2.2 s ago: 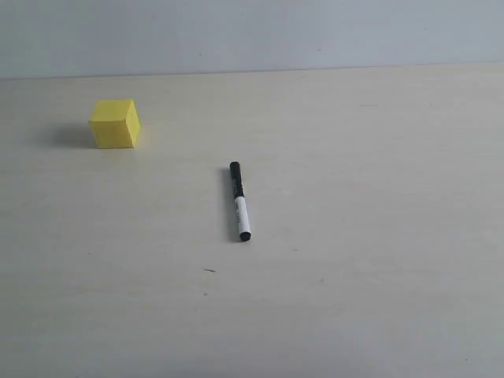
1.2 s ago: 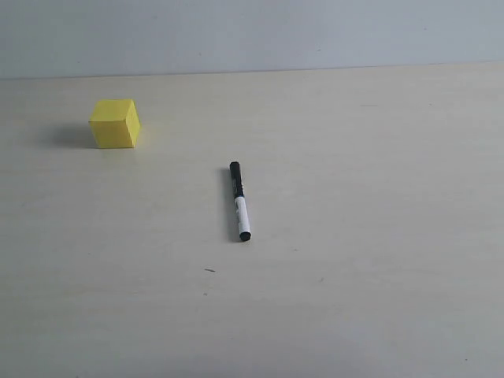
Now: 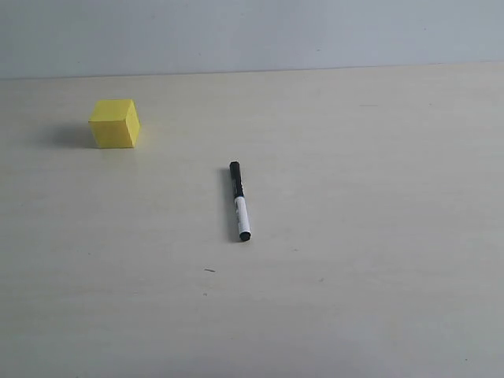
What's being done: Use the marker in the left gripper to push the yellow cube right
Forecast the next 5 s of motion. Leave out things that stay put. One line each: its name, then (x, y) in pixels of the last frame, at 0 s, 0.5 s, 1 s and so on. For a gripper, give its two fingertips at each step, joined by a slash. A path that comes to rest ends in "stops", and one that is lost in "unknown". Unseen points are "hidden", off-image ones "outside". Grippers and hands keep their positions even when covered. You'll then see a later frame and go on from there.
black and white marker: (239, 201) (239, 201) (239, 201) (239, 201) (239, 201) (239, 201) (239, 201) (200, 145) (146, 69) (3, 40) (8, 75)
robot's left gripper: outside outside outside (195, 183)/(196, 184) (216, 196)/(253, 205) (221, 202)/(258, 208) (223, 208)/(259, 214) (225, 220)/(239, 224) (124, 84)/(140, 95) outside outside

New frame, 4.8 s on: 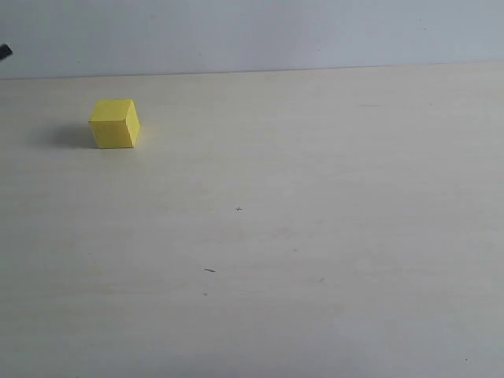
yellow cube: (115, 124) (115, 124) (115, 124) (115, 124) (145, 124) (192, 123) (216, 122) (226, 121) (236, 121) (249, 120) (262, 119)
black and white marker: (2, 54) (19, 108) (31, 115) (44, 122) (64, 129) (102, 135) (145, 133) (149, 131) (169, 133) (168, 132) (175, 128)
robot's left gripper: outside (1, 104)/outside (28, 106)/(28, 118) (16, 115)/(17, 128) (94, 123)/(94, 135) (81, 134)/(81, 145) (138, 133)/(138, 145) (132, 106)/(133, 118) (146, 134)/(145, 146) (179, 126)/(179, 138) (155, 134)/(156, 145)

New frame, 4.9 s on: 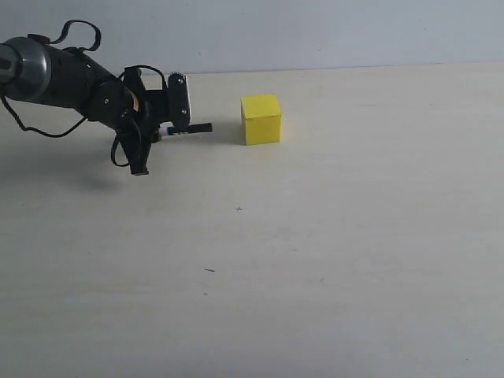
yellow cube: (261, 119) (266, 119) (300, 117) (309, 117) (319, 117) (335, 114) (342, 113) stops
black and white marker: (168, 131) (205, 116) (197, 121) (220, 120) (243, 118) (257, 109) (277, 111) (281, 112) (273, 106) (279, 88) (273, 80)
robot's left gripper: (158, 133)/(159, 144) (196, 118)/(197, 130) (187, 121)/(188, 133) (248, 128)/(248, 140) (219, 122)/(220, 133) (248, 102)/(248, 114) (253, 116)/(255, 127) (235, 98)/(236, 110) (257, 98)/(254, 109) (269, 78)/(265, 89) (270, 67)/(267, 78)

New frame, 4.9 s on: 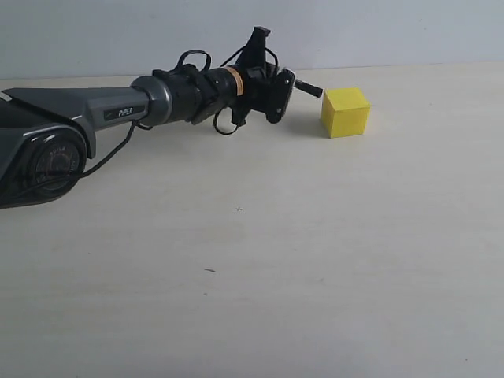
black and white marker: (285, 80) (227, 80) (148, 124) (158, 185) (218, 205) (243, 181) (243, 172) (236, 189) (236, 195) (236, 192) (235, 186)
robot's left gripper: (276, 70)/(273, 81) (217, 79)/(217, 90) (118, 135)/(129, 143) (138, 196)/(154, 201) (207, 233)/(225, 232) (248, 196)/(265, 194) (226, 187)/(242, 187) (224, 207)/(240, 207) (228, 216)/(243, 216) (233, 213)/(248, 212) (231, 203)/(245, 201)

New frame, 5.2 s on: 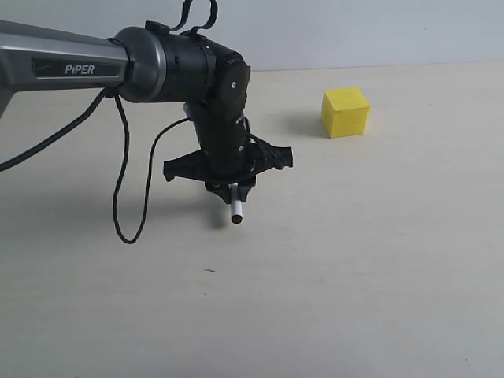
black and white marker: (234, 183) (232, 190) (231, 191) (230, 196) (232, 198) stops
robot's left gripper: (231, 203)/(245, 201) (227, 208)/(241, 207) (227, 208)/(241, 207) (225, 216)/(239, 215) (214, 216)/(249, 214) (217, 213)/(252, 212) (242, 159)/(258, 161) (250, 135)/(251, 135) (205, 65)/(205, 65) (52, 15)/(52, 16) outside

